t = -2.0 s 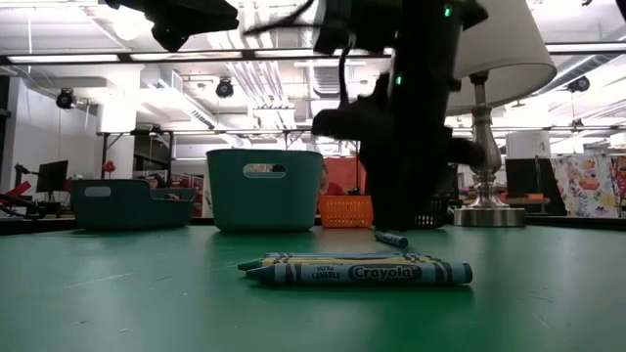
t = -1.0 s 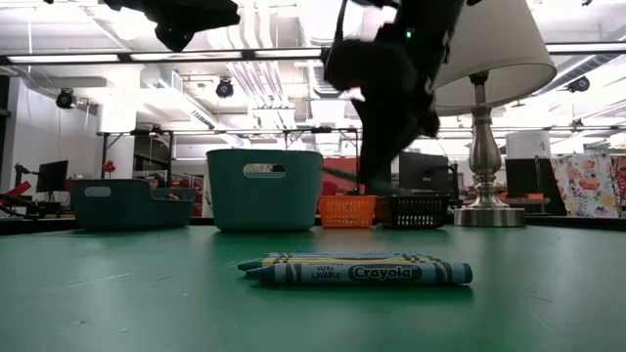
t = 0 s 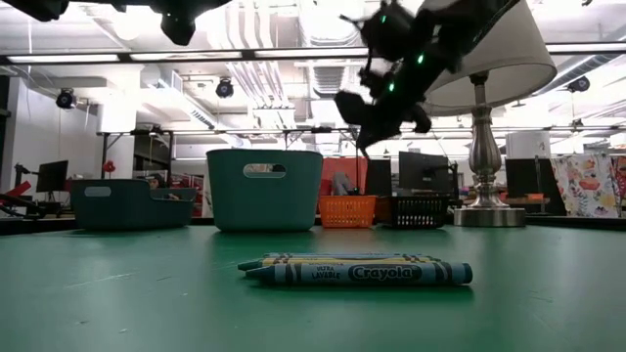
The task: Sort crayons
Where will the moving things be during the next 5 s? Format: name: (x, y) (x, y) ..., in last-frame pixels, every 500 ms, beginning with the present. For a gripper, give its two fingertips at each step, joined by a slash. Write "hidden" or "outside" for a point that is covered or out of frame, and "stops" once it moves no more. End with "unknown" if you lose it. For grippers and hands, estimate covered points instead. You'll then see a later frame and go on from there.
blue crayon: (360, 144) (350, 183) (348, 205) stops
robot's left gripper: outside outside outside (242, 7)/outside (253, 18)/(252, 6) (282, 9)/outside (307, 67)/(304, 53) (303, 146)/(299, 140) (263, 210)/(255, 212) (263, 214)/(259, 217) (272, 234)/(270, 238)
robot's right gripper: (360, 146)/(361, 146) (347, 176)/(348, 176) (338, 179)/(343, 179) (327, 155)/(336, 156) (325, 82)/(329, 85) (367, 64)/(366, 68) (466, 29)/(460, 35) (499, 159)/(491, 161) (474, 241)/(467, 239) (453, 243)/(448, 242) (450, 243)/(446, 242)

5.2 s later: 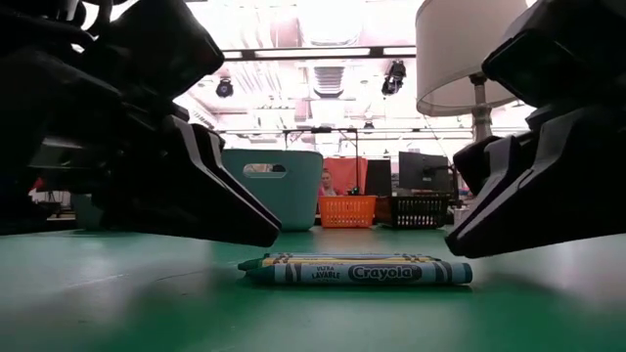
blue crayon: (340, 258) (336, 258) (329, 256) (325, 252) (323, 250) (314, 228) (298, 194) hidden hidden hidden hidden
robot's left gripper: (274, 230)/(272, 235) (282, 224)/(281, 229) (289, 209)/(287, 212) (298, 204)/(301, 207) (302, 243)/(308, 255) (303, 256)/(303, 257) (297, 134)/(297, 134) outside outside outside outside
robot's right gripper: (462, 250)/(456, 249) (446, 275)/(441, 274) (410, 265)/(407, 263) (400, 260)/(398, 259) (400, 260)/(398, 259) (405, 244)/(402, 243) (393, 119)/(391, 121) (343, 4)/(342, 8) outside outside outside

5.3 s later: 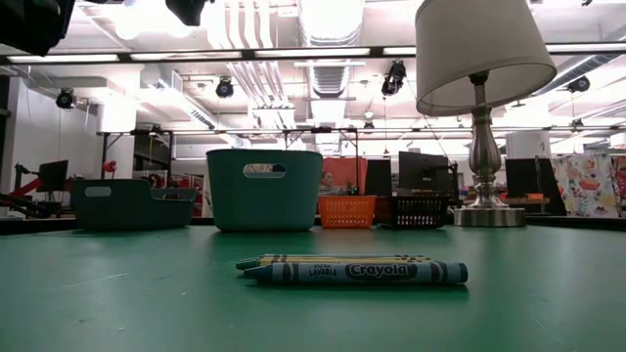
blue crayon: hidden (329, 45) (342, 143) (347, 203) stops
robot's left gripper: outside (245, 3)/outside (216, 12)/(235, 2) outside (192, 7)/outside (202, 6)/outside outside (262, 77)/(250, 54) (299, 137)/(292, 131) (318, 173)/(318, 178) (322, 186)/(323, 192)
robot's right gripper: outside (315, 33)/(315, 33) (336, 139)/(336, 139) (337, 158)/(343, 157) (322, 118)/(329, 119) (349, 68)/(352, 72) (408, 30)/(405, 40) outside/(468, 15) outside/(624, 22) outside (603, 145)/(563, 145)

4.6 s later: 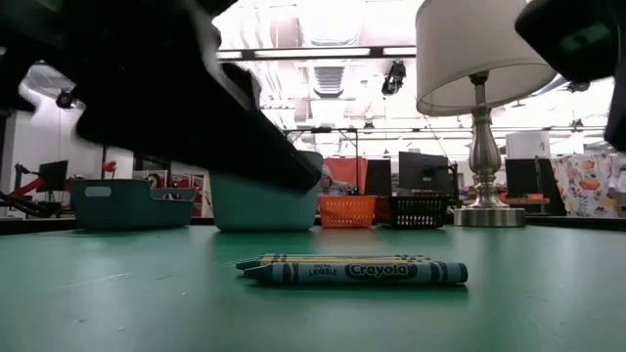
robot's left gripper: (316, 174)/(312, 178) (323, 186)/(325, 192) (325, 184)/(329, 187) (331, 181)/(337, 184) (337, 176)/(346, 178) (353, 181)/(357, 179) (350, 187)/(352, 182) (348, 213)/(350, 213) (332, 234)/(333, 235) (330, 243)/(333, 248) (317, 251)/(318, 261)
robot's right gripper: outside (590, 150)/(553, 148) (540, 155)/(512, 151) (534, 159)/(509, 156) (486, 145)/(469, 144) (474, 127)/(458, 131) (524, 127)/(501, 135) (509, 138)/(490, 143) stops

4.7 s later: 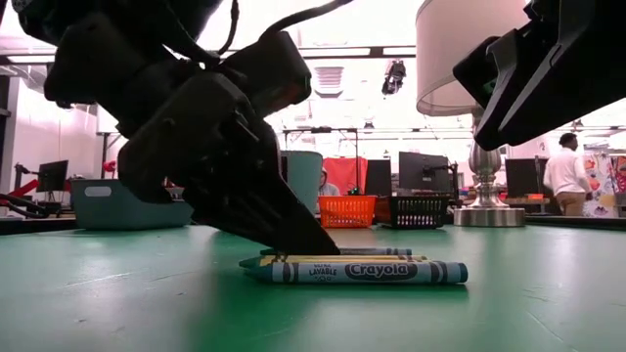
blue crayon: (335, 254) (335, 250) hidden hidden hidden hidden hidden hidden (324, 34) (343, 127) (345, 173)
robot's left gripper: (325, 248)/(329, 256) (316, 253)/(316, 256) (344, 151)/(344, 151) outside outside outside outside outside (254, 8)/outside (246, 16)/outside (244, 19)/(254, 4)
robot's right gripper: (507, 138)/(488, 143) (507, 139)/(488, 143) (416, 95)/(410, 96) (385, 16)/(380, 23) outside outside outside outside (319, 9)/(320, 10) (336, 118)/(337, 118) (337, 160)/(339, 160)

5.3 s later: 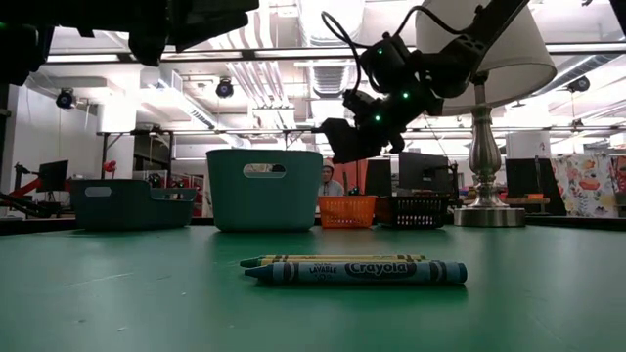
blue crayon: (346, 194) (346, 207) stops
robot's left gripper: (244, 19)/(254, 4) (244, 18)/(253, 3) outside (286, 84)/(279, 69) (290, 151)/(285, 149) (297, 209)/(295, 214) (301, 217)/(300, 225) (300, 218)/(300, 226) (300, 228)/(300, 238) (299, 231)/(300, 241) (305, 209)/(311, 218)
robot's right gripper: (336, 161)/(341, 161) (326, 131)/(336, 132) (339, 47)/(343, 56) (401, 36)/(393, 55) (418, 178)/(403, 183) (399, 206)/(387, 206) (396, 211)/(384, 210) (392, 209)/(381, 209) (391, 211)/(380, 211) (388, 204)/(378, 206) (387, 204)/(377, 206)

